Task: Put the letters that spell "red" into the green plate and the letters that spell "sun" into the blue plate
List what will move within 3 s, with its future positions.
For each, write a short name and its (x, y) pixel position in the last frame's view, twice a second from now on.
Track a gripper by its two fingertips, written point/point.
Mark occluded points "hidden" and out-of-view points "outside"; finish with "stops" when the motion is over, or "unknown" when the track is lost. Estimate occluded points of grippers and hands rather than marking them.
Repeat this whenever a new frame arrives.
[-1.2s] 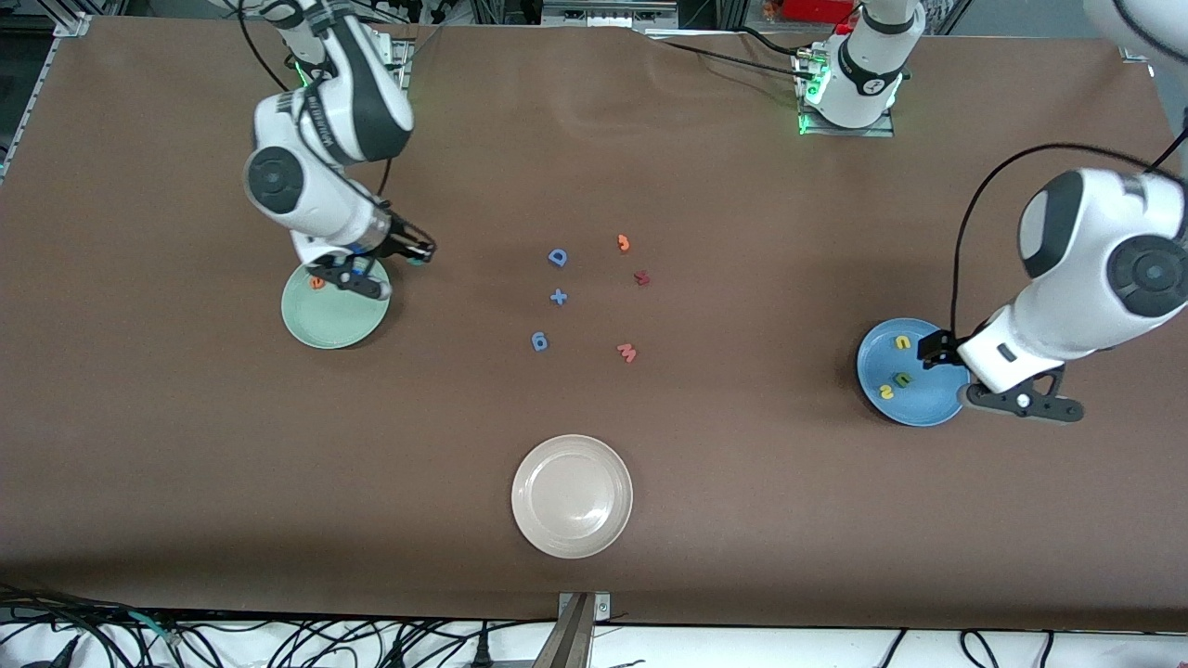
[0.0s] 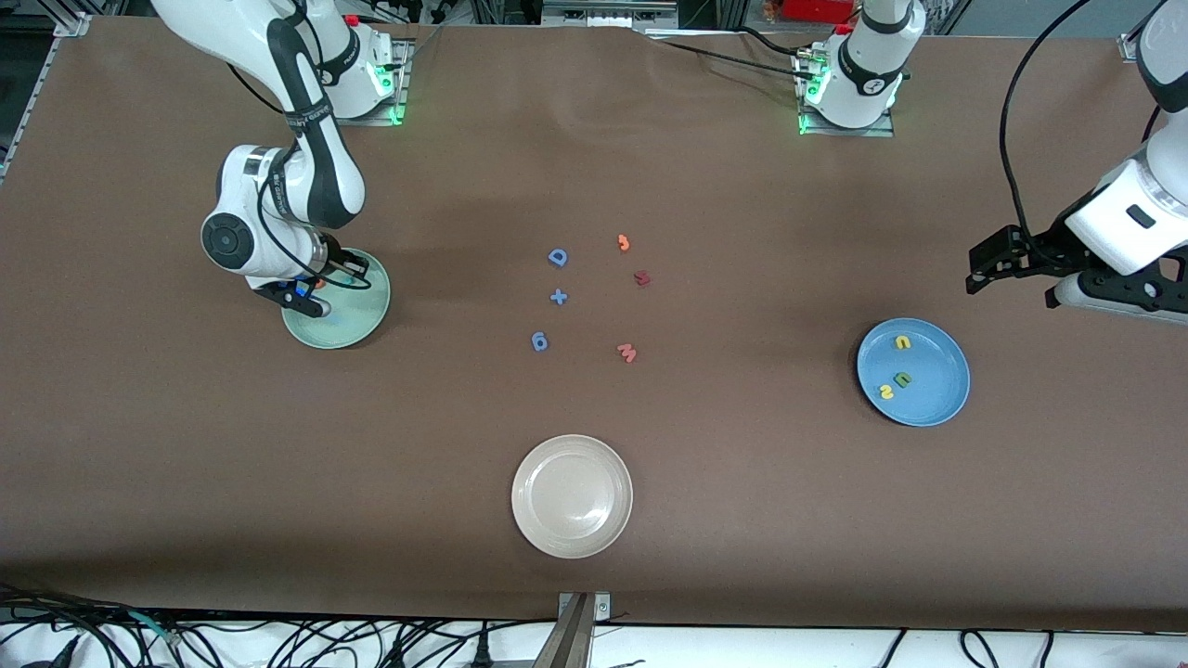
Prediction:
robot's left gripper: (971, 286)/(1044, 299) (986, 264)/(1063, 274) (973, 256)/(1047, 268) (953, 246)/(1024, 259) (953, 237)/(1024, 249) (965, 238)/(1035, 249) (961, 242)/(1030, 253)
robot's right gripper: (347, 257)/(361, 263) (325, 264)/(366, 282) (243, 246)/(294, 266) (189, 244)/(251, 259) (164, 257)/(229, 262) (146, 271)/(213, 271) (135, 281)/(203, 280)

